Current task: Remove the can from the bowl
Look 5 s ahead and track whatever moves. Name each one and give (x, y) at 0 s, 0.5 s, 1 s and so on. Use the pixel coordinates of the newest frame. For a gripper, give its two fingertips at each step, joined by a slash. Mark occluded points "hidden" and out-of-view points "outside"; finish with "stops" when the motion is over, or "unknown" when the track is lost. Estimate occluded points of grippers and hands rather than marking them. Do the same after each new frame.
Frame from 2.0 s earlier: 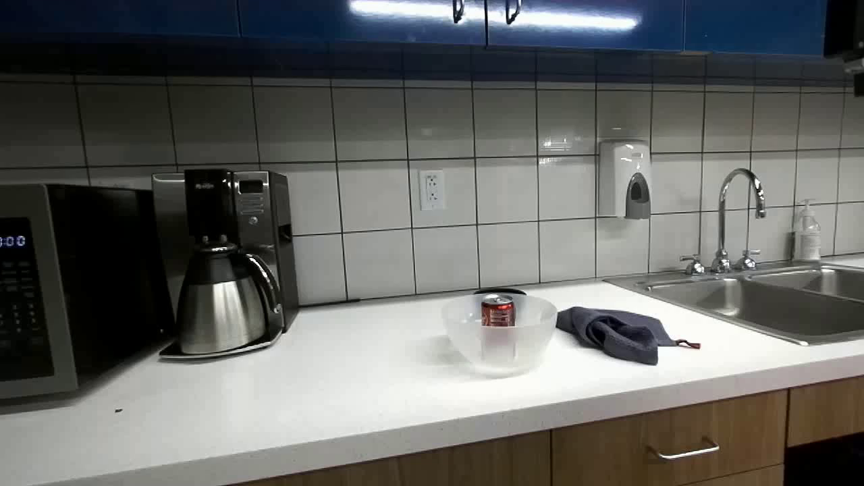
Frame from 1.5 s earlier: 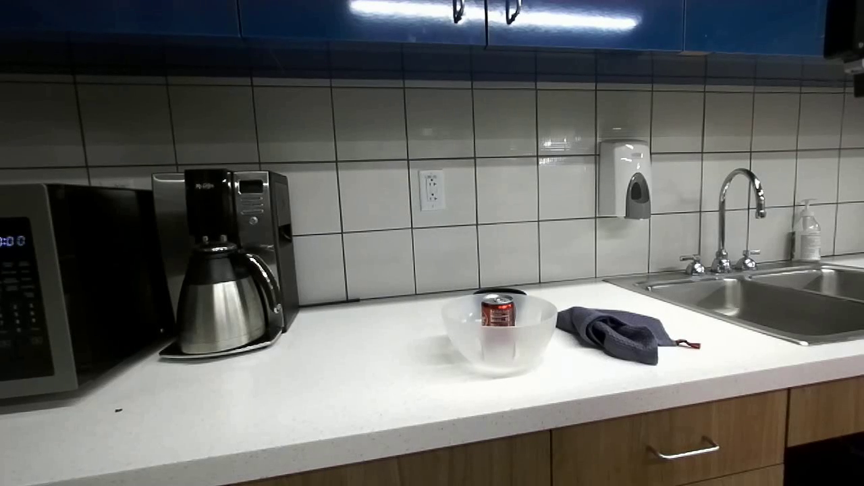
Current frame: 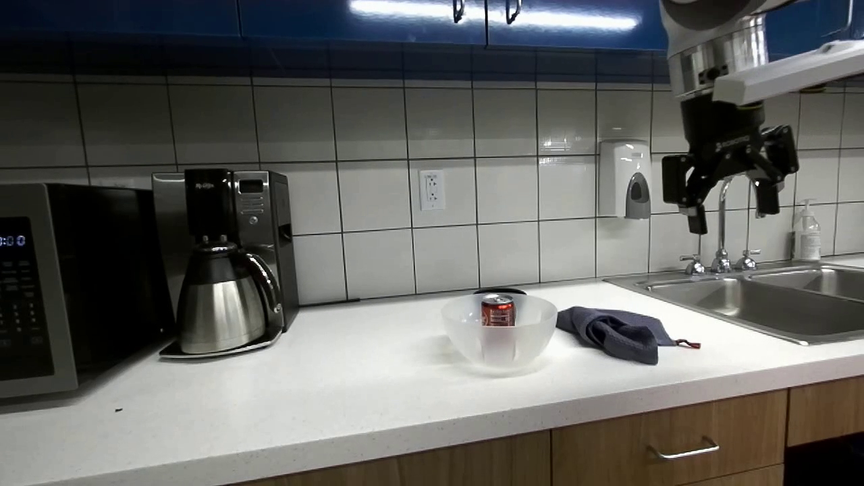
red soda can: (498, 328) (498, 328) (498, 328) (498, 328) (498, 328) (498, 328) (498, 328) (498, 328) (498, 323) (505, 286) (512, 248)
gripper: (764, 213)/(703, 232) (683, 242)/(628, 257) (613, 259)/(563, 270) (562, 270)/(515, 279) (524, 274)/(479, 283) (517, 291)/(472, 300) (520, 302)/(475, 312) (520, 313)/(475, 323) (509, 315)/(479, 322) (508, 290)/(479, 294) (527, 240)/(497, 243)

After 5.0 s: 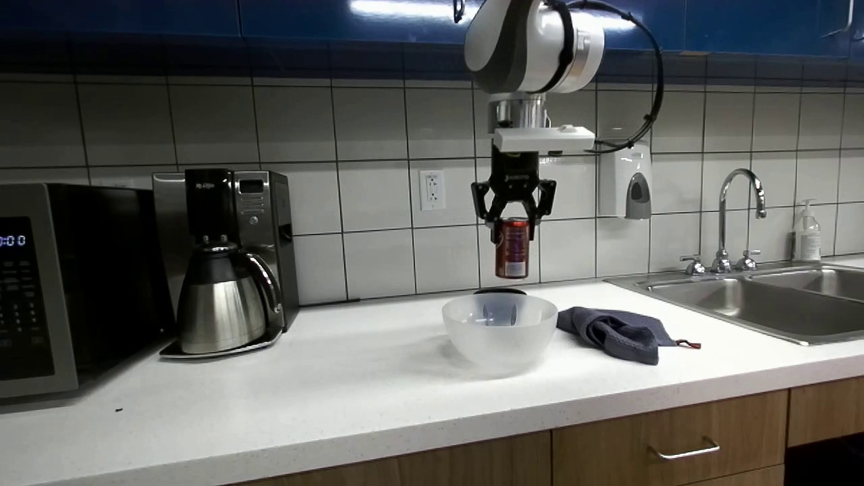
red soda can: (512, 248) (565, 238) (618, 261) (630, 290) (631, 316) (628, 330) (624, 336) stops
gripper: (527, 240)/(497, 243) (580, 225)/(548, 229) (634, 247)/(601, 255) (643, 276)/(609, 284) (645, 302)/(610, 310) (643, 316)/(609, 324) (639, 324)/(605, 331) (636, 324)/(602, 331) (647, 318)/(598, 327) (658, 309)/(608, 319) (673, 278)/(622, 289)

